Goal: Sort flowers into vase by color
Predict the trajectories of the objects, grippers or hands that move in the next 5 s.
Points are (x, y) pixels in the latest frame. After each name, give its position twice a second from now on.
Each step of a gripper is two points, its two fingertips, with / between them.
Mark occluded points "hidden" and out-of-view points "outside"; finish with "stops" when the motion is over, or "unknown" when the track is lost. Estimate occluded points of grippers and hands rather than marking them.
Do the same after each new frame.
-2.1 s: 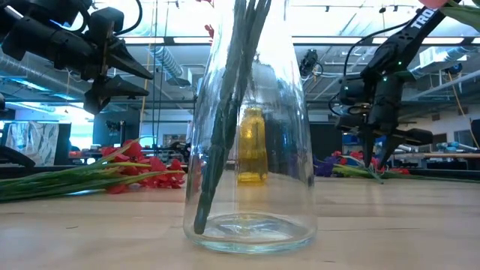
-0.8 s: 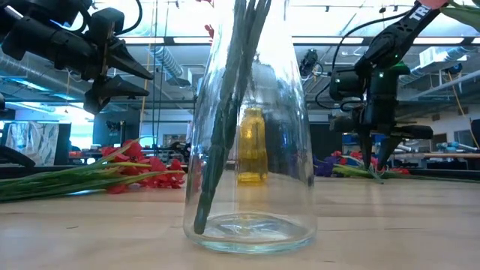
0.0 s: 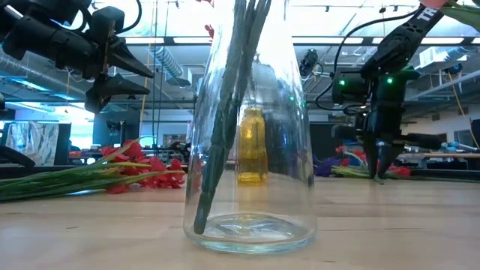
small red flower bunch: (369, 163) (341, 163) (323, 139) (308, 67) (321, 9) (331, 10) (308, 13) (279, 20) (261, 24) (252, 27) (243, 30)
purple flower bunch: (358, 170) (330, 170) stops
robot's left gripper: (150, 92)/(154, 77) (149, 93)/(153, 78) (149, 93)/(153, 78) (149, 93)/(153, 78) (150, 93)/(155, 79) (152, 83)/(158, 70) (153, 89)/(159, 77) (159, 100)/(166, 88) (166, 98)/(174, 87) (173, 93)/(180, 82) (177, 84)/(183, 73)
robot's right gripper: (372, 177)/(379, 178) (356, 167)/(356, 167) (338, 130)/(338, 130) (315, 61)/(315, 61) outside outside outside (281, 0)/(280, 0) (264, 25)/(264, 25) (258, 33)/(257, 33) (255, 48)/(254, 48)

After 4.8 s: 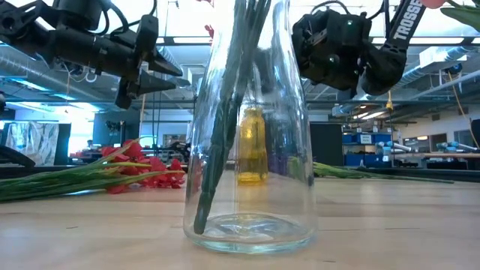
small red flower bunch: (247, 29) (236, 32) (233, 35) (228, 39) stops
robot's left gripper: (176, 86)/(183, 74) (177, 84)/(183, 72) (177, 83)/(183, 71) (178, 82)/(184, 70) (182, 80)/(186, 67) (159, 119)/(165, 102) (124, 89)/(134, 76) (101, 76)/(111, 63) (57, 90)/(72, 74) (13, 128)/(28, 115) outside
robot's right gripper: (256, 40)/(255, 41) (258, 46)/(254, 51) (261, 50)/(253, 59) (272, 55)/(259, 70) (290, 42)/(273, 59) (303, 39)/(291, 57) (313, 51)/(309, 70) (322, 48)/(320, 67) (326, 48)/(326, 67) stops

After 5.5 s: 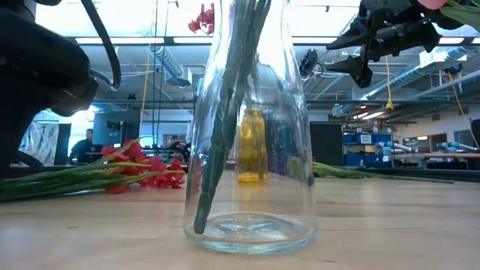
red flower bunch with long green leaves: (94, 175) (90, 175) (86, 173) (89, 170) (113, 121) (129, 77) (146, 22) (169, 18) (187, 15) hidden (244, 19)
robot's left gripper: outside outside outside outside (65, 129)/(66, 129) (119, 84)/(120, 84) (149, 37)/(150, 37) (170, 1)/(170, 1) outside outside outside
robot's right gripper: (327, 48)/(327, 68) (327, 48)/(327, 68) (327, 48)/(327, 68) (327, 48)/(327, 68) (327, 47)/(327, 68) (327, 48)/(327, 68) (326, 51)/(327, 70) (325, 54)/(327, 73) (328, 61)/(331, 80) stops

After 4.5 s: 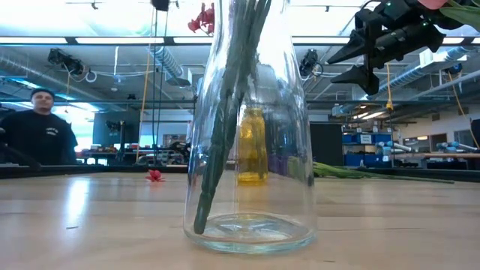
small red flower bunch: (225, 41) (227, 40) (237, 38) (247, 37) (255, 37) (258, 38) stops
red flower bunch with long green leaves: hidden (244, 19) (247, 20) (250, 22) (253, 24) (253, 26) stops
yellow glass vase: (253, 146) (253, 146) (252, 147) (251, 147) (248, 147) (244, 149) stops
robot's left gripper: outside outside outside (259, 3)/(259, 2) (258, 19)/(258, 18) (254, 35)/(254, 35) (254, 33)/(255, 32) (253, 33)/(256, 27) (250, 34)/(256, 20) (250, 29)/(257, 15) (256, 20)/(263, 9)

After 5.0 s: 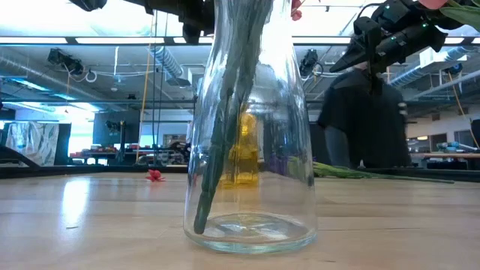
small red flower bunch: (259, 38) (268, 40) (273, 41) (273, 41) (270, 40) (266, 38) (261, 36) (255, 34) (253, 34) (261, 36) (261, 36)
red flower bunch with long green leaves: (257, 26) (280, 29) (296, 29) (296, 30) (289, 28) (283, 26) (273, 25) (263, 24) (259, 24) (275, 24) (276, 24)
robot's left gripper: (256, 20)/(263, 9) (262, 23)/(268, 11) (239, 45)/(245, 32) (230, 46)/(235, 32) (221, 56)/(226, 42) (210, 72)/(214, 56) (191, 94)/(192, 81) (182, 102)/(183, 88) (174, 107)/(175, 93) (170, 113)/(170, 101) (164, 119)/(167, 105)
robot's right gripper: (330, 70)/(335, 87) (330, 70)/(335, 87) (328, 79)/(329, 93) (315, 59)/(314, 71) (312, 36)/(310, 51) (308, 21)/(306, 37) (278, 5)/(277, 23) outside/(272, 17) (284, 18)/(282, 35) (304, 31)/(303, 47) (315, 50)/(313, 63)

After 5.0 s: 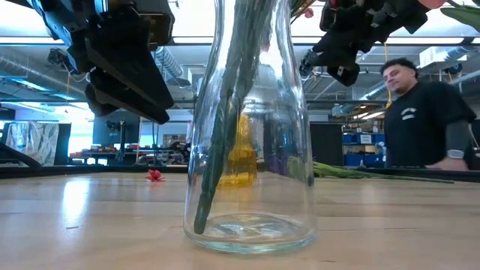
purple flower bunch: (330, 170) (330, 170) (330, 170) (330, 170) (330, 170) (330, 170) (329, 164) (327, 157) (321, 89) hidden hidden
robot's left gripper: (163, 119)/(167, 105) (153, 119)/(160, 101) (85, 83)/(89, 65) (87, 83)/(92, 67) (92, 84)/(98, 69) (91, 86)/(97, 72) (94, 88)/(99, 74) (101, 88)/(106, 75) (105, 88)/(111, 76) (108, 87)/(115, 76) (109, 88)/(116, 77)
robot's right gripper: (315, 50)/(313, 63) (343, 73)/(344, 83) (364, 108)/(368, 112) (359, 134)/(365, 138) (355, 161)/(364, 166) (356, 174)/(366, 177) (360, 174)/(364, 176) (364, 173)/(365, 173) (340, 98)/(340, 99) (336, 16)/(336, 17) outside

